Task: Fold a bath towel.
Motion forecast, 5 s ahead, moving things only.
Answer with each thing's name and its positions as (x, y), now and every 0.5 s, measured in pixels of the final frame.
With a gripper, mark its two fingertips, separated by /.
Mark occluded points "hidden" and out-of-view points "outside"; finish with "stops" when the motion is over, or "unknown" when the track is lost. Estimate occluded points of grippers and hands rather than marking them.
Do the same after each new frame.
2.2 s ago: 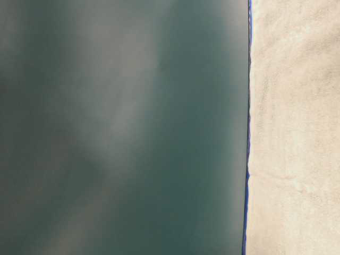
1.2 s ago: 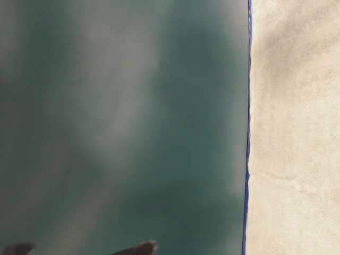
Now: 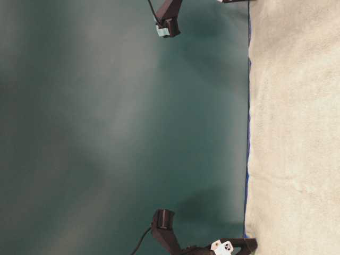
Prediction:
beige bath towel: (295, 129) (299, 127) (302, 126) (307, 125) (317, 126) (327, 126) (331, 126) stops

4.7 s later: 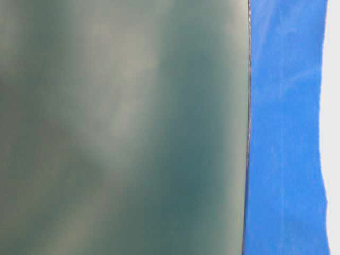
beige bath towel: (331, 126) (331, 126) (297, 126) (215, 130) (178, 140) (166, 135) (182, 124) (247, 107) (300, 94) (301, 97) (302, 98)
right gripper: outside outside outside outside (104, 9)/(100, 6) outside outside outside (229, 65)/(227, 60) (223, 26)/(222, 22) (233, 3)/(231, 0)

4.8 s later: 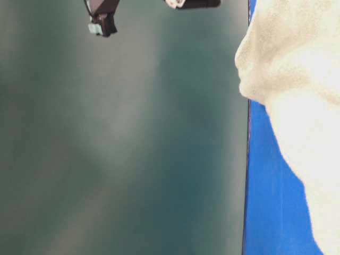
beige bath towel: (302, 98) (302, 98) (301, 97) (300, 93) (297, 93) (300, 116) (304, 133) (303, 130) stops
right gripper: (220, 3)/(218, 1) (250, 3)/(247, 0) (269, 3)/(267, 0) outside outside (300, 75)/(297, 70) (339, 121)/(338, 115) (304, 131)/(294, 117) (234, 81)/(232, 72) (219, 45)/(222, 39) (223, 15)/(226, 9)

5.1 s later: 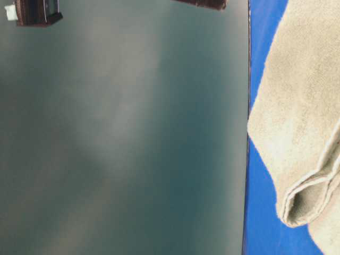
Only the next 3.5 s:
beige bath towel: (303, 129) (303, 129) (285, 139) (270, 147) (281, 135) (293, 123) (295, 121) (295, 121)
left gripper: outside outside outside (206, 88)/(203, 72) (239, 57)/(236, 46) (271, 25)/(269, 21) (218, 30)/(214, 22) (103, 140)/(98, 131)

